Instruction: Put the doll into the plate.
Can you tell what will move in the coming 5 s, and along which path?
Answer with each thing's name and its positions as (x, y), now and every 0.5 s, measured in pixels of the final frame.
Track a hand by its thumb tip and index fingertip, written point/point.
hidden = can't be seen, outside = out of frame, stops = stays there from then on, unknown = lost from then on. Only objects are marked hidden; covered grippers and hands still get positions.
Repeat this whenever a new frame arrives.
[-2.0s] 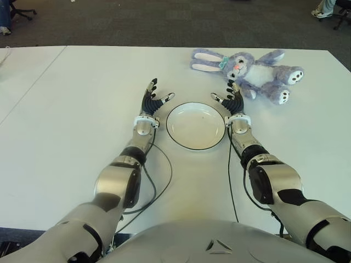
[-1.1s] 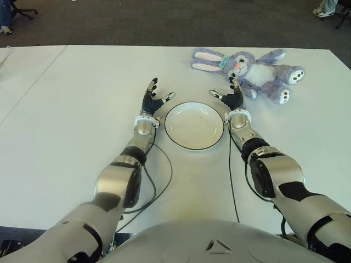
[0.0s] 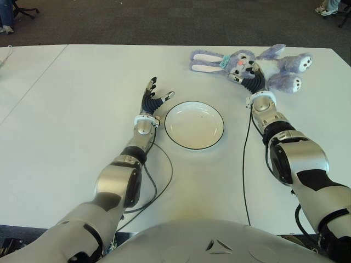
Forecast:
right robot hand: (229, 76)/(250, 62) (238, 51)/(262, 33) (247, 36)/(273, 16) (257, 28)/(286, 7) (278, 28)/(310, 0) (290, 54)/(313, 28) (287, 73)/(302, 50) (282, 83)/(295, 62) (275, 85)/(288, 65) (274, 83)/(284, 64) (277, 78)/(282, 63)

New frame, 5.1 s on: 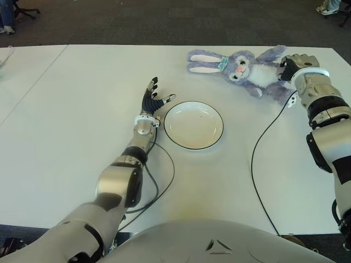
purple plush rabbit doll: (256, 73) (254, 72) (254, 70) (254, 71) (253, 77) (248, 90) (244, 102) (245, 109) (244, 107) (243, 105) (244, 93)
right robot hand: (278, 77)/(281, 63) (272, 72)/(276, 63) (269, 71)/(274, 64) (268, 72)/(271, 66) (268, 80)/(270, 74) (267, 98)/(267, 89) (263, 112)/(263, 102) (265, 122)/(263, 113) (265, 118)/(264, 109) (265, 113)/(264, 105) (270, 95)/(270, 87)

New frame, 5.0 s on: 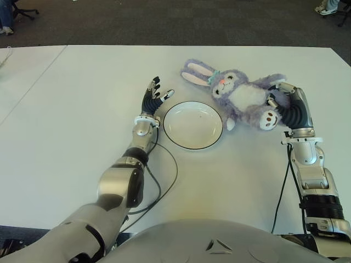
purple plush rabbit doll: (243, 94) (251, 69) (251, 61) (241, 62) (225, 69) (209, 76) (203, 80) (198, 84) (194, 89) (190, 95) (188, 98)
right robot hand: (269, 97)/(269, 88) (279, 74)/(280, 64) (280, 64)/(281, 53) (272, 62)/(272, 51) (258, 67)/(256, 56) (243, 73)/(240, 61) (234, 77)/(230, 66) (226, 84)/(222, 73) (217, 94)/(212, 83) (206, 106)/(201, 95) (202, 115)/(197, 104)

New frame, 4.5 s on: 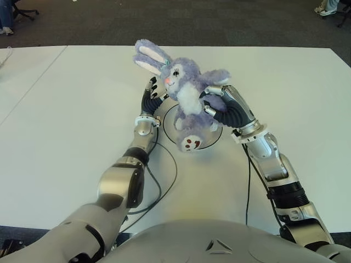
purple plush rabbit doll: (190, 95) (188, 98) (187, 101) (187, 102) (187, 102) stops
left robot hand: (171, 91)/(155, 78) (170, 91)/(154, 78) (169, 91)/(154, 78) (168, 89)/(154, 78) (166, 87)/(154, 78) (165, 87)/(153, 78) stops
right robot hand: (206, 106)/(200, 96) (202, 115)/(196, 105) (197, 124)/(192, 114) (198, 126)/(192, 116) (198, 128)/(192, 118) (198, 128)/(193, 119) (199, 129)/(194, 120) (198, 135)/(195, 116) (195, 145)/(197, 105) (196, 144)/(197, 105) (198, 143)/(197, 103)

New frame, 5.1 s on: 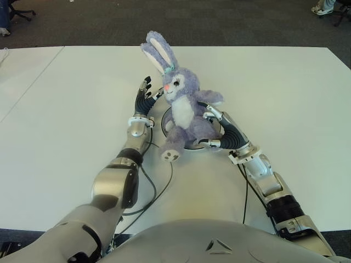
right robot hand: (199, 142)/(197, 102) (218, 126)/(219, 76) (234, 112)/(238, 55) (243, 104)/(252, 44) (254, 92)/(260, 34) (255, 82)/(266, 32) (254, 70)/(266, 41) (243, 79)/(258, 61) (232, 89)/(250, 76) (224, 91)/(243, 76) (218, 95)/(239, 78)

